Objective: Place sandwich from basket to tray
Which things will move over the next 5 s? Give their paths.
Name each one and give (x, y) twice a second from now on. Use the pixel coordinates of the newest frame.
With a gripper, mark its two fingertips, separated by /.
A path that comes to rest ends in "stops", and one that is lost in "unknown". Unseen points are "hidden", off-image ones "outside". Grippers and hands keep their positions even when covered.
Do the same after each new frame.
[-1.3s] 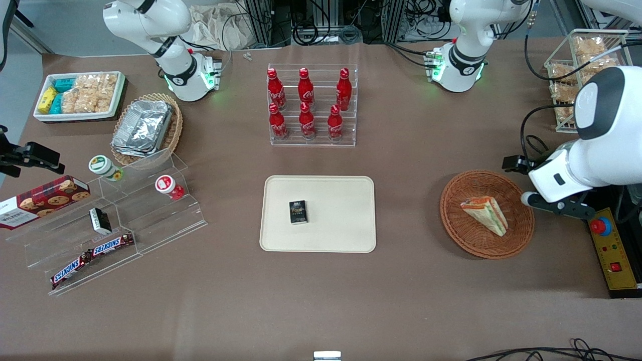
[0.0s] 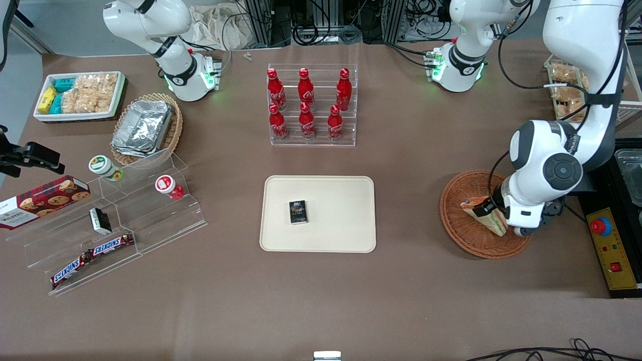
wrapped triangular sandwich: (485, 214) (488, 211) (488, 211) (488, 211) (488, 212) (479, 213) hidden hidden hidden (359, 218) (359, 218)
gripper: (483, 214)/(505, 197) (489, 208)/(509, 189) (495, 215)/(512, 194) (490, 212)/(508, 192) (490, 216)/(498, 202) (493, 217)/(498, 209) (418, 204)/(423, 200) (360, 206)/(366, 205) (352, 217)/(369, 214) (380, 214)/(410, 205) (461, 169)/(496, 172)

